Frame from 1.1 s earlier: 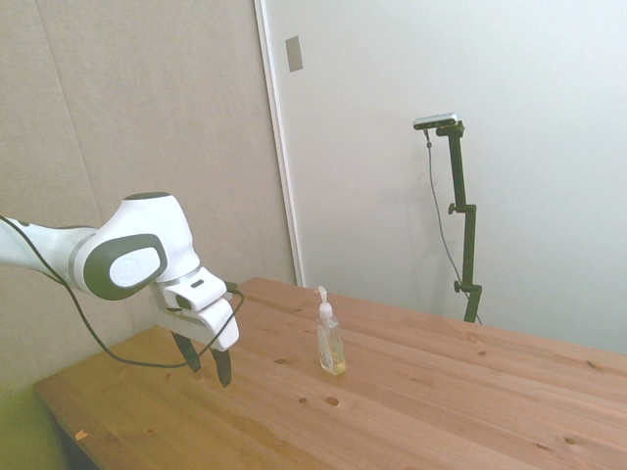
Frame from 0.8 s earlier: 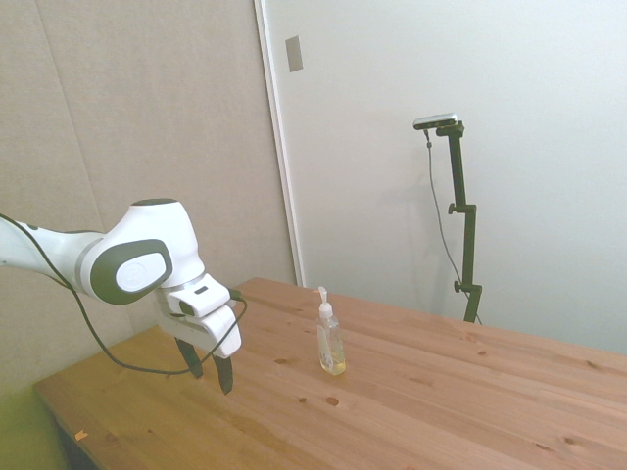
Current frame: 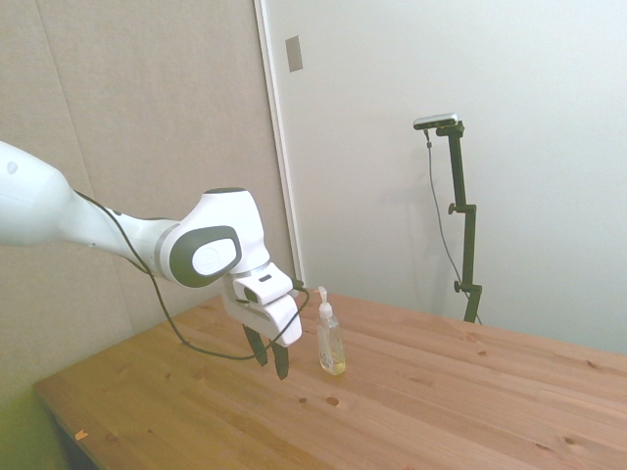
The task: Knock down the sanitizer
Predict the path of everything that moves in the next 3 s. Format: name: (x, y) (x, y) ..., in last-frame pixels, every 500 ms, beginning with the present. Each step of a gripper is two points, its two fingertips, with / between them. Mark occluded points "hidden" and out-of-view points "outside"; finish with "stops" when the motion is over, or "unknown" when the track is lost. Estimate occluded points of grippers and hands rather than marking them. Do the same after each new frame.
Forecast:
clear sanitizer pump bottle: (330, 339) (330, 339) (333, 337) (344, 337) (362, 341) stops
gripper: (286, 372)/(267, 359) (294, 356)/(286, 351) (309, 344)/(309, 344) (335, 333)/(335, 333) (363, 330)/(363, 330) (362, 323)/(361, 323) (346, 325)/(335, 319)

